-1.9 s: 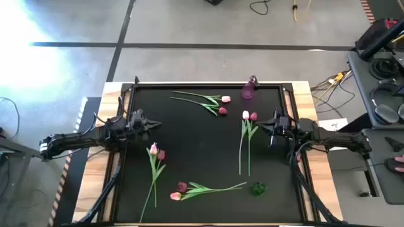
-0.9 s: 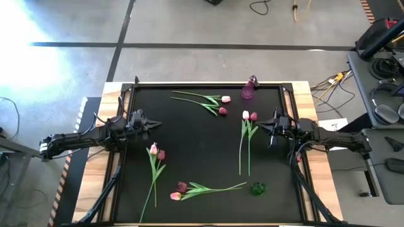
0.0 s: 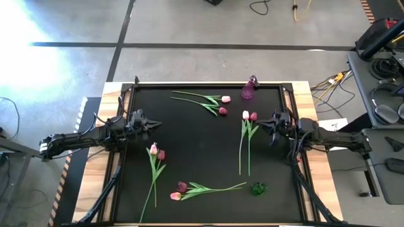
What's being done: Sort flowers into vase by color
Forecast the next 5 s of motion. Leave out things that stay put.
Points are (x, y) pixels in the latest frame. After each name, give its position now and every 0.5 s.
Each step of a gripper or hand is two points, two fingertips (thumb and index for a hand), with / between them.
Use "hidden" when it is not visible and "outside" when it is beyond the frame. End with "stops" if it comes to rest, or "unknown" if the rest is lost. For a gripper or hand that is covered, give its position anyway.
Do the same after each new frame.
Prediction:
light pink tulip: (243, 137) (243, 137) (243, 137) (243, 137) (238, 136) (236, 134) (234, 128) (232, 121) (246, 126) (261, 145) (267, 141)
dark red tulip: (251, 138) (251, 138) (251, 138) (251, 138) (242, 137) (243, 137) (249, 137) (254, 138) stops
dark red tulip: (205, 106) (205, 106) (205, 106) (205, 106) (205, 106) (204, 106) (201, 105) (198, 104) stops
robot's right gripper: (254, 123)/(254, 123) (255, 121)/(255, 121) (251, 125)/(254, 125) (246, 135)/(252, 135) (238, 135)/(243, 135) (233, 134)/(238, 134) (234, 133)/(237, 133) (227, 126)/(227, 126) (248, 128)/(248, 128) (258, 157)/(258, 156) (271, 144)/(271, 144)

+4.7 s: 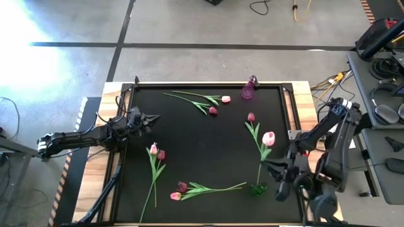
light pink tulip: (264, 154) (269, 133) (274, 111) (272, 90) (261, 71) (250, 51) (249, 51) (249, 55) (249, 61) (245, 70) (245, 70)
robot's right gripper: (261, 160)/(261, 160) (276, 119)/(276, 119) (288, 88)/(289, 87) (266, 108)/(266, 108) (232, 90)/(232, 90) (245, 51)/(245, 51) (251, 50)/(251, 50) (249, 52)/(249, 52) (248, 60)/(250, 59) (257, 70)/(260, 69) (255, 97)/(259, 93)

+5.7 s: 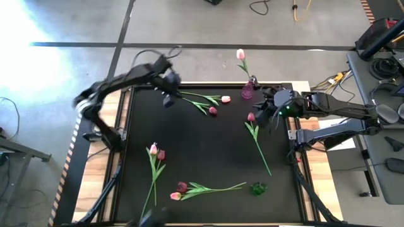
dark red tulip: (196, 104) (196, 104) (196, 104) (196, 104) (197, 103) (199, 91) (194, 74) (178, 71) (177, 70) (181, 72) (186, 75)
hand on the left: outside (151, 222)/(156, 211) (161, 221)/(170, 210) (164, 222)/(172, 211) (160, 223)/(166, 214) (153, 225)/(157, 218) outside outside outside outside outside
robot's left gripper: (183, 98)/(183, 98) (193, 96)/(193, 99) (197, 99)/(196, 103) (197, 103)/(196, 106) (196, 105)/(196, 106) (201, 92)/(201, 92) (196, 76)/(196, 76) (178, 75)/(178, 75) (181, 75)/(181, 75) (182, 73)/(182, 73) (191, 80)/(191, 80)
robot's right gripper: (253, 106)/(253, 106) (253, 106)/(253, 105) (253, 106)/(253, 105) (253, 106)/(253, 105) (253, 107)/(253, 106) (254, 100)/(255, 100) (242, 101)/(242, 100) (218, 103)/(218, 103) (205, 101)/(206, 99) (197, 95)/(200, 90) (193, 88)/(196, 84)

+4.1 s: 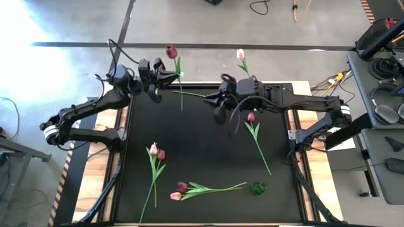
dark red tulip: (177, 69) (182, 73) (187, 76) (192, 79) (216, 92) (241, 104) (254, 128) (257, 148) (256, 150) (255, 151) (253, 154)
robot's left gripper: (181, 75)/(181, 75) (184, 75)/(184, 75) (193, 81)/(193, 81) (196, 85)/(196, 85) (197, 85)/(196, 87) (198, 82)/(196, 88) stops
robot's right gripper: (205, 100)/(206, 97) (195, 94)/(197, 89) (193, 88)/(196, 84) (193, 90)/(194, 88) (205, 86)/(205, 86) (242, 103)/(242, 103) (257, 142)/(257, 142) (257, 159)/(257, 159) (258, 155)/(258, 155) (257, 153)/(257, 153) (256, 159)/(256, 159)

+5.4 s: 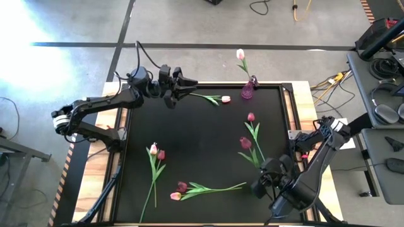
dark red tulip: (254, 160) (258, 165) (261, 165) (264, 166) stops
robot's left gripper: (199, 83)/(197, 88) (199, 84)/(198, 89) (199, 86)/(197, 91) (197, 92)/(195, 96) (194, 94)/(194, 94) (171, 109)/(171, 109) (157, 129)/(157, 129) (155, 157)/(155, 157) (147, 163)/(148, 163) (147, 161)/(152, 161) (150, 157)/(154, 156)
robot's right gripper: (259, 167)/(259, 167) (258, 174)/(260, 171) (258, 181)/(264, 175) (261, 185)/(266, 178) (253, 149)/(253, 148) (247, 93)/(247, 93) (259, 94)/(259, 94) (258, 100)/(258, 100) (268, 97)/(268, 97) stops

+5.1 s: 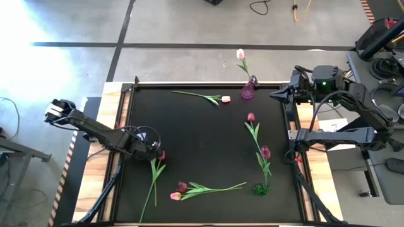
light pink tulip: (153, 168) (150, 153) (146, 139) (165, 119) (199, 97) (234, 78) (245, 72) (246, 73) (272, 59) (259, 53) (254, 54)
robot's left gripper: (150, 157)/(154, 156) (151, 154)/(151, 154) (146, 134)/(146, 134) (149, 100)/(149, 100) (195, 77)/(195, 77) (236, 70)/(236, 70) (248, 66)/(248, 66) (247, 65)/(247, 66) (242, 75)/(242, 81) (225, 78)/(226, 81) (191, 80)/(192, 83)
robot's right gripper: (269, 96)/(269, 96) (269, 95)/(269, 95) (268, 93)/(268, 93) (260, 92)/(260, 92) (255, 89)/(255, 89) (246, 86)/(247, 82) (243, 75)/(245, 70) (242, 71)/(242, 71) (266, 58)/(266, 58) (256, 49)/(256, 49) (250, 49)/(250, 49)

